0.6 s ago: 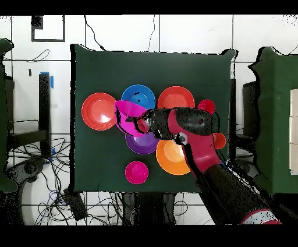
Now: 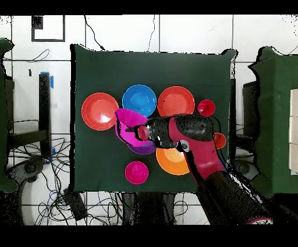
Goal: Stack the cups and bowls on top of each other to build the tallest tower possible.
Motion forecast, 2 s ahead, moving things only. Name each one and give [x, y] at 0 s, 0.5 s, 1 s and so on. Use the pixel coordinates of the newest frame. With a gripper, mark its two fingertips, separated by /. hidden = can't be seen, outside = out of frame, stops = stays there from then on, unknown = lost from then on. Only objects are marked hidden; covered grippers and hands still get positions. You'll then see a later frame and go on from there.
magenta bowl: [134, 128] [130, 144] [122, 152] [112, 158] [103, 166]
gripper: [129, 130]/[129, 130] [126, 141]/[126, 141] [120, 152]/[120, 152] [108, 159]/[108, 159] [98, 168]/[98, 168]

